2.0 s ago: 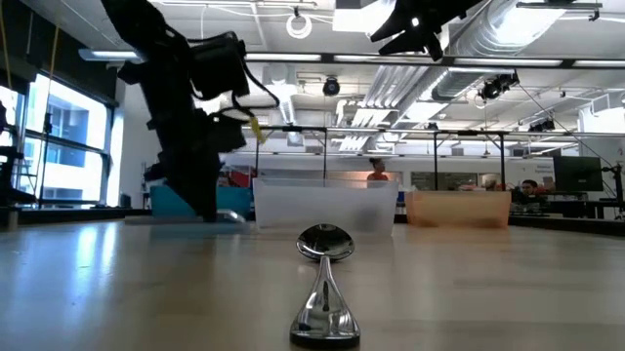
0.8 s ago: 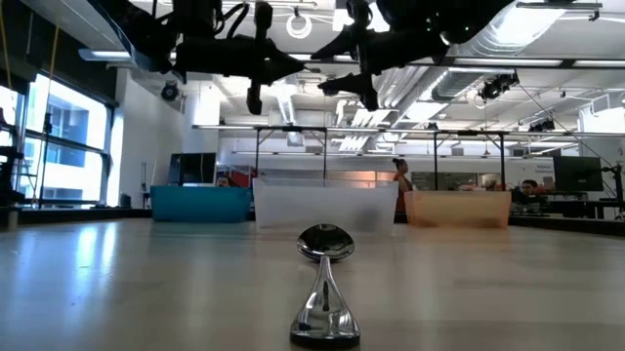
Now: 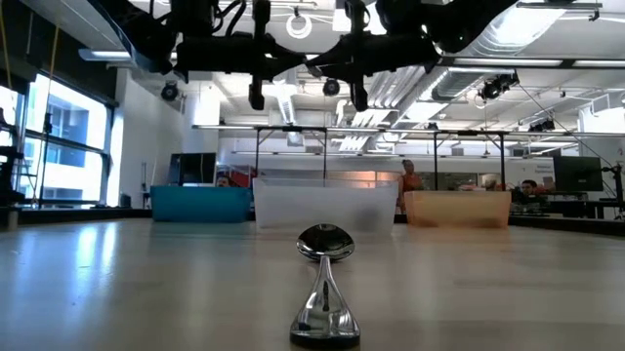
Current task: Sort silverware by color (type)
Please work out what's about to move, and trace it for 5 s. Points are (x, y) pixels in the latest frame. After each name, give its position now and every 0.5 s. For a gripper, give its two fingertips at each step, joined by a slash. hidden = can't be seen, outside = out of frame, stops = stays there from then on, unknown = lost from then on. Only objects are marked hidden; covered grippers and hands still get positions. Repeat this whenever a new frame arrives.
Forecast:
grey plastic utensil: (307, 60) (317, 45) (393, 117) (438, 167) (448, 176) (458, 191) (464, 202) hidden hidden hidden hidden
robot's left gripper: (306, 60)/(306, 60) (307, 64)/(307, 60) (308, 69)/(310, 61) (310, 62)/(311, 56) (309, 64)/(309, 58) (309, 64)/(310, 59) (310, 77)/(311, 73) (294, 117)/(297, 114) (310, 156)/(320, 150) (316, 186)/(330, 180) (310, 210)/(324, 206)
robot's right gripper: (308, 67)/(308, 69) (321, 52)/(321, 53) (404, 106)/(405, 106) (452, 173)/(452, 173) (457, 176)/(457, 176) (473, 196)/(473, 196) (475, 185)/(476, 183) (446, 131)/(446, 131) (441, 101)/(441, 101) stops

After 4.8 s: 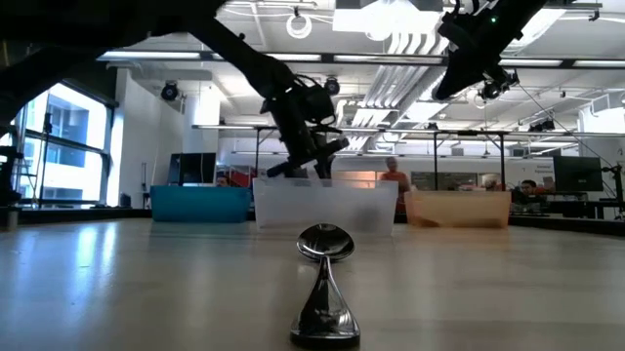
robot's left gripper: (315, 197)/(329, 193) (306, 212)/(320, 209) (304, 207)/(308, 206) (300, 207)/(303, 206) (308, 193)/(313, 190) (295, 147)/(295, 147) (259, 137)/(259, 137) (255, 137)/(255, 137) stops
robot's right gripper: (438, 98)/(438, 98) (438, 98)/(438, 98) (438, 98)/(438, 98) (439, 99)/(439, 99) (434, 101)/(434, 101) (372, 119)/(378, 128) (340, 152)/(347, 160) (319, 184)/(320, 186) (324, 208)/(324, 208) (322, 220)/(323, 220) (342, 205)/(343, 206)

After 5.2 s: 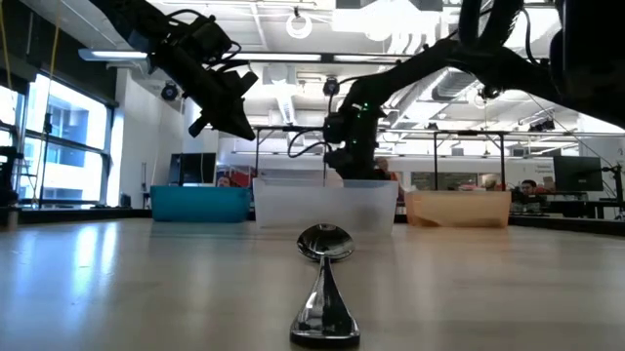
brownish utensil: hidden hidden hidden (350, 144) (338, 151) (324, 159) hidden hidden hidden hidden hidden
robot's left gripper: (254, 138)/(254, 138) (254, 138)/(254, 138) (254, 138)/(254, 138) (254, 138)/(254, 138) (253, 139)/(254, 139) (249, 142)/(249, 142) (244, 141)/(244, 141) (243, 141)/(244, 141) (250, 138)/(250, 138) (273, 112)/(273, 112) (271, 120)/(271, 120)
robot's right gripper: (351, 204)/(357, 206) (340, 220)/(350, 222) (347, 222)/(347, 222) (334, 156)/(335, 157) (306, 113)/(306, 113) (296, 148)/(296, 148) (301, 179)/(301, 179) (301, 181)/(303, 185) (312, 122)/(312, 122) (332, 103)/(332, 103) (403, 79)/(403, 79)

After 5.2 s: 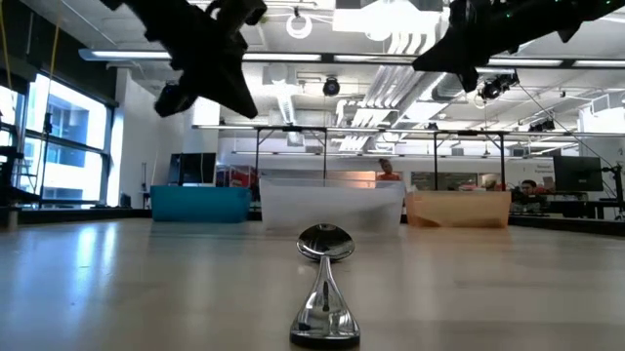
shiny metal spoon: (325, 286) (325, 286) (325, 286) (325, 286) (327, 291) (241, 281) (314, 140) (237, 136) (193, 151) (184, 168) (190, 192)
robot's left gripper: (256, 117)/(256, 117) (253, 114)/(254, 113) (329, 150)/(351, 130) (325, 230)/(348, 210) (322, 238)/(332, 227) (322, 228)/(322, 228) (311, 131)/(311, 131) (233, 129)/(233, 129) (184, 142)/(184, 142) (171, 157)/(171, 157) (178, 178)/(178, 178)
robot's right gripper: (413, 68)/(413, 68) (414, 70)/(414, 70) (417, 76)/(417, 76) (421, 82)/(421, 82) (421, 82)/(421, 82) (421, 82)/(421, 82) (420, 83)/(420, 83) (419, 84)/(419, 84) (420, 88)/(420, 88) stops

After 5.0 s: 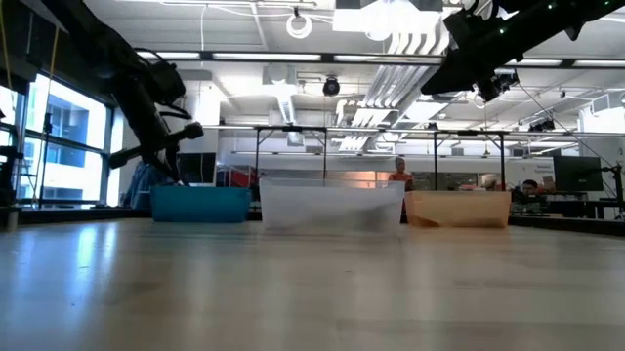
robot's left gripper: (178, 178)/(178, 178) (181, 184)/(182, 183) (181, 182)/(187, 180) (177, 171)/(185, 168) (213, 124)/(216, 122) (266, 77)/(266, 77) (287, 66)/(287, 66) (243, 96)/(243, 96) (194, 105)/(194, 105) (171, 93)/(171, 93) (173, 106)/(173, 106)
robot's right gripper: (422, 92)/(422, 92) (424, 94)/(424, 94) (425, 94)/(425, 94) (427, 95)/(427, 95) (423, 90)/(423, 90) (431, 54)/(431, 54) (472, 45)/(472, 45) (485, 79)/(485, 79) (485, 84)/(485, 84) (480, 93)/(480, 93) (477, 96)/(477, 96)

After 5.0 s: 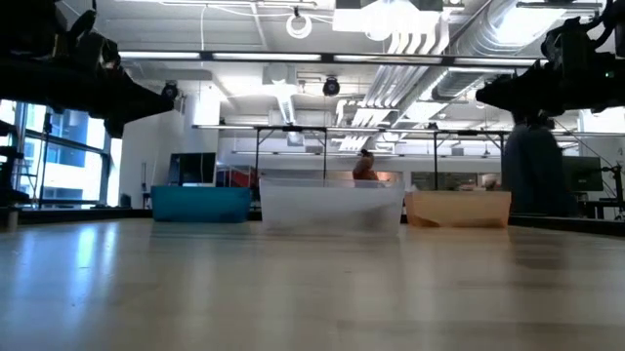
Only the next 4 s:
robot's left gripper: (173, 106)/(173, 106) (176, 122)/(176, 122) stops

